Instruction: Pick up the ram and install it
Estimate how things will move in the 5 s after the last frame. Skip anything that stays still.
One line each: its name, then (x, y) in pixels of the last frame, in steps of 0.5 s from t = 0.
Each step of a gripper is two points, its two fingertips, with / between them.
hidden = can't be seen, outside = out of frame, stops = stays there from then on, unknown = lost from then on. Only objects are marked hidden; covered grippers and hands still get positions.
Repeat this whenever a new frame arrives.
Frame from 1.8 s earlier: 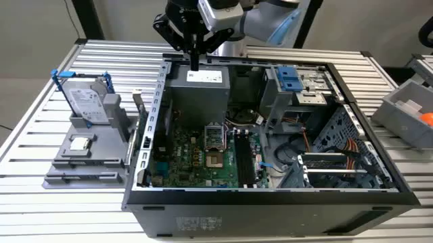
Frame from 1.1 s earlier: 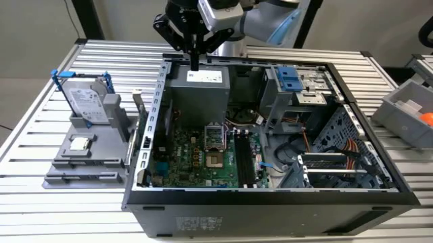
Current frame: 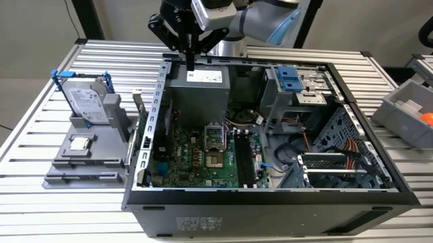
gripper: (192, 68)/(192, 68) (187, 67)/(187, 67) (183, 67)/(183, 67) (180, 67)/(180, 67) (176, 67)/(176, 67) (173, 67)/(173, 67) (170, 67)/(170, 67) (167, 67)/(167, 67) (165, 67)/(165, 67) (162, 67)/(162, 67) (159, 67)/(159, 67)

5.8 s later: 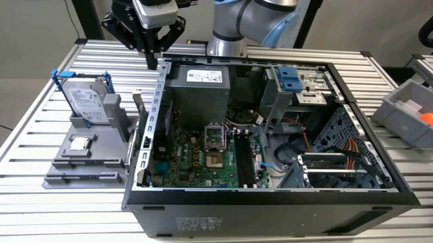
gripper: (154, 66)/(154, 66) (151, 66)/(151, 66) (147, 66)/(147, 66) (143, 66)/(143, 66) (138, 66)/(138, 66) (133, 66)/(133, 66) (128, 65)/(128, 65) (124, 65)/(124, 65) (120, 65)/(120, 65) (115, 65)/(115, 65) (111, 65)/(111, 65)

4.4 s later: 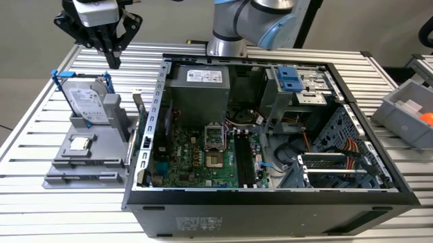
gripper: (116, 65)/(116, 65) (112, 65)/(112, 65) (108, 65)/(108, 65) (104, 65)/(104, 65) (100, 65)/(100, 65) (95, 64)/(95, 64) (91, 64)/(91, 64) (87, 64)/(87, 64) (83, 64)/(83, 64) (78, 64)/(78, 64) (74, 64)/(74, 64)

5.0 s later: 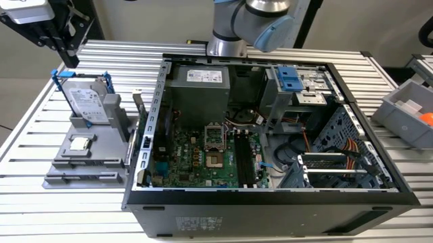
gripper: (74, 64)/(74, 64) (71, 63)/(71, 63) (68, 63)/(68, 63) (67, 63)/(67, 63) (67, 63)/(67, 63) (67, 64)/(67, 64) (66, 65)/(66, 65) (65, 67)/(65, 67) (63, 69)/(63, 69) (62, 72)/(62, 72) (60, 75)/(60, 75)

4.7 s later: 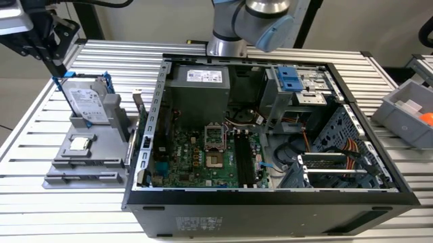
gripper: (61, 73)/(61, 73) (59, 76)/(59, 76) (57, 79)/(57, 79) (55, 82)/(55, 82) (53, 85)/(53, 85) (52, 88)/(52, 88) (51, 89)/(51, 89) (50, 91)/(50, 91) (48, 94)/(48, 94) (47, 97)/(47, 97) (45, 99)/(45, 99)

